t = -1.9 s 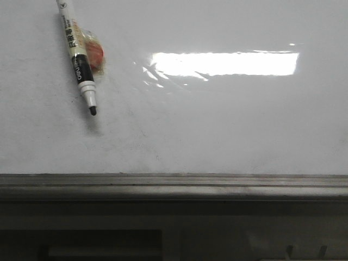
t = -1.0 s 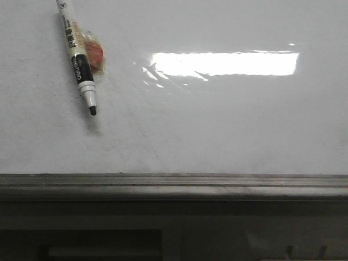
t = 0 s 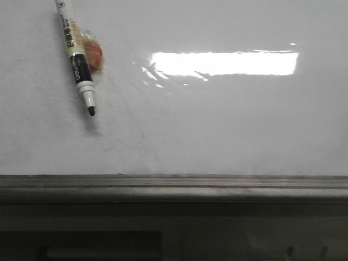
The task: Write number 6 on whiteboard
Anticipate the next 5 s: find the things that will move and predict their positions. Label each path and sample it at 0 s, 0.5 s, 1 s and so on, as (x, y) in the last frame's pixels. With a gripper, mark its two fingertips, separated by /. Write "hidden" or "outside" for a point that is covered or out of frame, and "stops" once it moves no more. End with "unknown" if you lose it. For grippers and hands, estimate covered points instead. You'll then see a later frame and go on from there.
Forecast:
whiteboard marker with taped red magnet: (76, 48) (76, 48) (76, 48) (76, 48) (81, 51) (84, 57) (102, 69) (120, 69) (122, 65) (123, 64) (137, 36)
left gripper: outside outside outside (94, 65)/(45, 82) (97, 69)/(65, 78) (93, 83)/(76, 82) (91, 114)/(76, 105) (111, 110)/(95, 102) (110, 107)/(95, 99) (110, 105)/(95, 98) (112, 83)/(73, 68)
right gripper: outside outside outside outside outside outside (323, 30)/(314, 13) (198, 21)/(188, 4) (159, 52)/(126, 18) (149, 58)/(129, 41) (169, 25)/(151, 11)

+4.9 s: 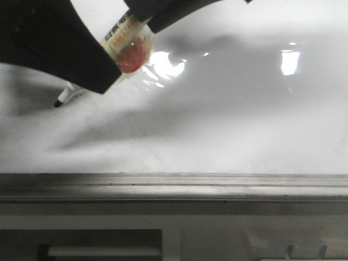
whiteboard marker with taped red magnet: (123, 38) (195, 27) (279, 35) (271, 29) (262, 74) (250, 74) (219, 58) (188, 41) (184, 32) (173, 29) (90, 12)
left gripper: (112, 83)/(73, 68) outside outside outside outside outside outside (110, 59)/(76, 57) (149, 85)/(130, 72) (153, 83)/(135, 69) (95, 43)/(79, 43)
right gripper: (152, 27)/(133, 12) (236, 16)/(223, 5) (321, 36)/(308, 20) (306, 37)/(291, 24) (293, 80)/(284, 69) (284, 79)/(273, 66) (260, 58)/(245, 40) (236, 36)/(216, 13) (237, 24)/(222, 6) (238, 23)/(220, 3) outside

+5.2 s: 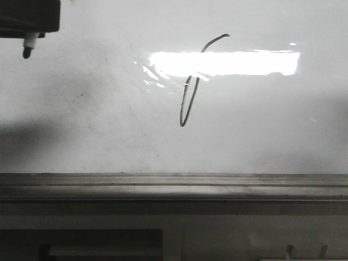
whiteboard marker with taped red magnet: (40, 1) (51, 27) (54, 36) (55, 40) (55, 44) stops
left gripper: (58, 17)/(42, 26) (65, 59)/(49, 66) (68, 71)/(49, 76) (70, 75)/(48, 80) (69, 58)/(37, 68) (67, 27)/(22, 47) outside outside outside outside outside

